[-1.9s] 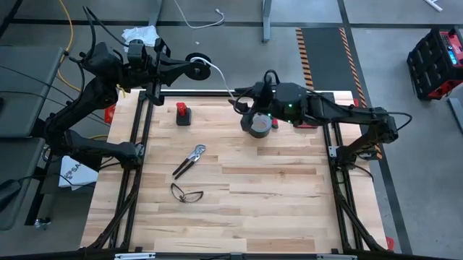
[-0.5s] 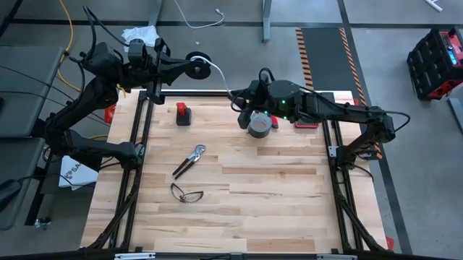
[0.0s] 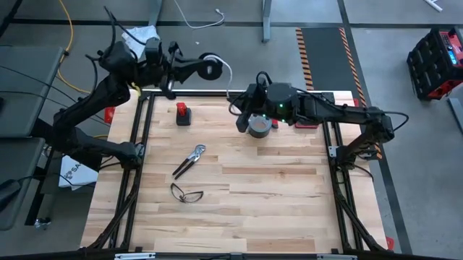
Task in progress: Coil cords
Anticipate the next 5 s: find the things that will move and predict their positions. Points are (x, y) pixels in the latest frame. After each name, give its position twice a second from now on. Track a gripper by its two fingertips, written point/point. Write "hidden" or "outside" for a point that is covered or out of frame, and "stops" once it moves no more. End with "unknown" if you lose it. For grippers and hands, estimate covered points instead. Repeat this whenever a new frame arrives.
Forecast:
black spool with white cord: (210, 67) (227, 76) (234, 92) (225, 110) (217, 110) (213, 99) (208, 89) (207, 80) (205, 72) (192, 79) (189, 91)
robot's left gripper: (203, 62)/(203, 62) (221, 58)/(221, 58) (230, 79)/(230, 79) (224, 98)/(224, 98) (212, 112)/(212, 112) (207, 104)/(207, 104) (206, 82)/(206, 82) (202, 67)/(202, 67) (200, 63)/(200, 63) (189, 73)/(189, 73) (184, 84)/(184, 84)
robot's right gripper: (228, 99)/(228, 99) (218, 105)/(218, 105) (215, 101)/(215, 101) (216, 100)/(216, 100) (217, 99)/(217, 99) (220, 97)/(220, 97) (222, 93)/(222, 92) (220, 93)/(220, 93) (219, 97)/(219, 96) (221, 96)/(225, 88) (222, 86)/(228, 78)

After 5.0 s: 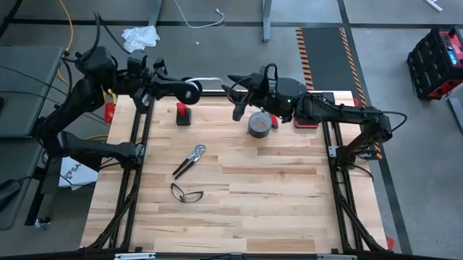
black spool with white cord: (189, 91) (193, 95) (195, 97) (195, 97) (195, 97) (195, 87) (207, 70) (231, 66) (241, 79) (234, 100) (221, 111)
robot's left gripper: (184, 84)/(184, 84) (192, 91)/(192, 91) (192, 91)/(192, 91) (192, 90)/(192, 90) (192, 90)/(192, 90) (193, 78)/(193, 78) (198, 60)/(198, 60) (225, 53)/(225, 53) (237, 68)/(237, 68) (236, 89)/(236, 89) (224, 102)/(224, 102)
robot's right gripper: (222, 86)/(228, 78) (221, 94)/(226, 85) (224, 91)/(227, 85) (226, 89)/(228, 85) (227, 89)/(229, 85) (227, 94)/(228, 93) (226, 98)/(226, 98) (222, 99)/(222, 99) (221, 95)/(221, 95) stops

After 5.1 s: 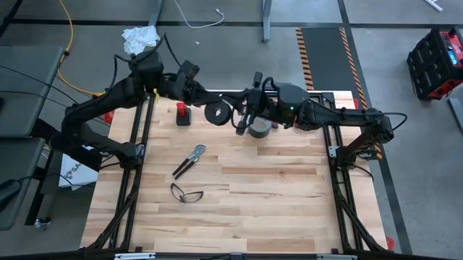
black spool with white cord: (218, 113) (213, 105) (207, 97) (206, 98) (217, 135) (228, 156) (234, 159) (237, 159) stops
robot's left gripper: (222, 102)/(222, 102) (219, 102)/(219, 102) (211, 81)/(211, 81) (205, 92)/(205, 92) (222, 135)/(222, 135) (231, 150)/(231, 150) (233, 153)/(234, 152) (239, 151)/(242, 152) (243, 140)/(245, 140) (224, 133)/(224, 135) (205, 151)/(205, 151)
robot's right gripper: (222, 93)/(222, 93) (223, 93)/(223, 93) (226, 86)/(226, 86) (227, 93)/(227, 93) (252, 124)/(252, 124) (266, 143)/(266, 143) (266, 146)/(266, 146) (266, 146)/(266, 146) (266, 146)/(266, 146) (275, 137)/(275, 137) (281, 129)/(281, 129)

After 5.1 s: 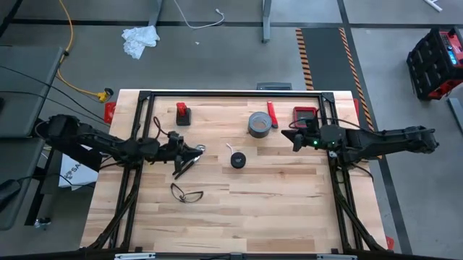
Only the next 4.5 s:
robot's left gripper: (203, 152)/(203, 152) (200, 150)/(200, 150) (199, 160)/(199, 160) (195, 162)/(195, 162) (188, 158)/(188, 158) (182, 157)/(182, 157) (181, 158)/(181, 159) (182, 154)/(182, 154) stops
robot's right gripper: (281, 131)/(281, 131) (280, 139)/(280, 139) (283, 142)/(283, 142) (285, 144)/(285, 144) (294, 133)/(294, 133) stops

